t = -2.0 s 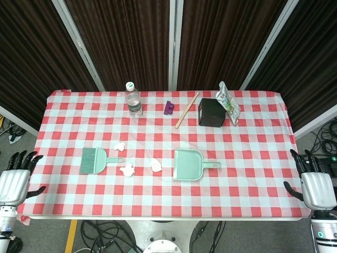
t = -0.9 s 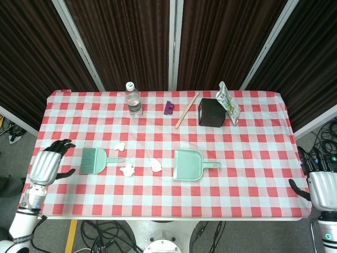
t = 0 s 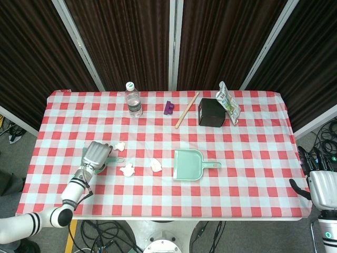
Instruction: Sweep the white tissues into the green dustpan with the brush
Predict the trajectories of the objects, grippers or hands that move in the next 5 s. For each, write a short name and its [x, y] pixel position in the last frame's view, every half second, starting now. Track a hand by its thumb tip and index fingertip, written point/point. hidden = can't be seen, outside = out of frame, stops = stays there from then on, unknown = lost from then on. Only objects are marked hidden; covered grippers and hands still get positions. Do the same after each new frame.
green hand brush: [98, 161] [98, 161] [98, 161] [99, 161] [99, 159] [97, 160] [97, 166] [97, 169] [97, 170] [97, 170] [100, 165]
left robot hand: [105, 164]/[111, 149] [114, 164]/[117, 153] [115, 164]/[118, 155] [116, 164]/[120, 155] [113, 163]/[116, 154] [108, 164]/[111, 155] [107, 168]/[109, 159] [107, 170]/[109, 161] [107, 171]/[109, 162] [106, 171]/[108, 162] [109, 163]/[111, 153]
right robot hand: [291, 180]/[299, 147] [293, 181]/[302, 149] [295, 183]/[305, 150] [297, 183]/[307, 151] [287, 183]/[294, 152] [261, 181]/[260, 154] [235, 174]/[232, 157] [217, 171]/[212, 158] [211, 170]/[207, 160] [208, 168]/[204, 158] [205, 164]/[201, 154]

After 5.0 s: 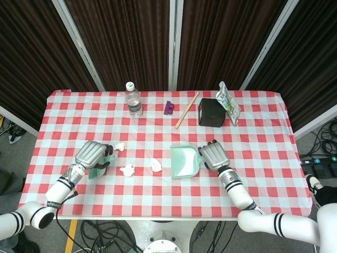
green hand brush: [100, 165] [112, 152] [132, 158] [140, 162] [134, 167] [142, 173] [157, 168] [164, 163] [138, 154] [149, 156] [157, 156]
green dustpan: [189, 161] [185, 162] [180, 163] [175, 163] [174, 165] [175, 166] [175, 164] [175, 161] [173, 160] [170, 159] [167, 159]
small crumpled white tissue: [120, 147] hidden hidden [144, 153] [144, 153] [144, 153] hidden [144, 153] [144, 153] [153, 150] [162, 150]
crumpled white tissue: [127, 170] [127, 170] [134, 175] [138, 179] [139, 180] [145, 178] [162, 171] [171, 169] [167, 169] [164, 168] [169, 166]
crumpled white tissue: [156, 165] [156, 165] [156, 165] [156, 165] [156, 165] [156, 165] [165, 161] [171, 159] [168, 158] stops
left robot hand: [109, 163]/[111, 153] [121, 150]/[123, 140] [140, 155]/[140, 147] [146, 159]/[145, 151] [139, 166]/[138, 157] [148, 172]/[145, 164] [161, 166]/[158, 157] [164, 158]/[164, 149] [140, 150]/[140, 142] [149, 150]/[149, 143] [154, 149]/[153, 143]
right robot hand: [205, 164]/[201, 154] [202, 164]/[196, 154] [196, 164]/[192, 155] [192, 164]/[186, 155] [191, 165]/[185, 156] [192, 165]/[185, 157] [192, 163]/[187, 155] [192, 161]/[187, 153] [190, 160]/[186, 153] [187, 160]/[183, 152] [184, 160]/[180, 152]

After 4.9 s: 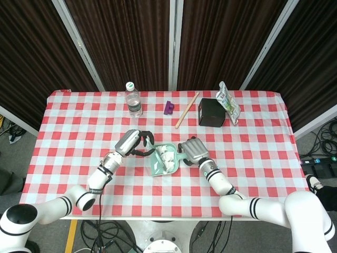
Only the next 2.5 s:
green hand brush: [156, 156] [157, 154] [148, 153] [124, 155] [108, 162] [105, 172]
left robot hand: [154, 150]/[153, 143] [153, 148]/[152, 142] [144, 148]/[143, 143] [121, 153]/[122, 147] [108, 155]/[114, 142] [110, 154]/[119, 130]
right robot hand: [184, 160]/[180, 152] [182, 160]/[179, 152] [186, 157]/[176, 140] [213, 153]/[204, 132] [234, 151]/[227, 128] [242, 152]/[235, 128]

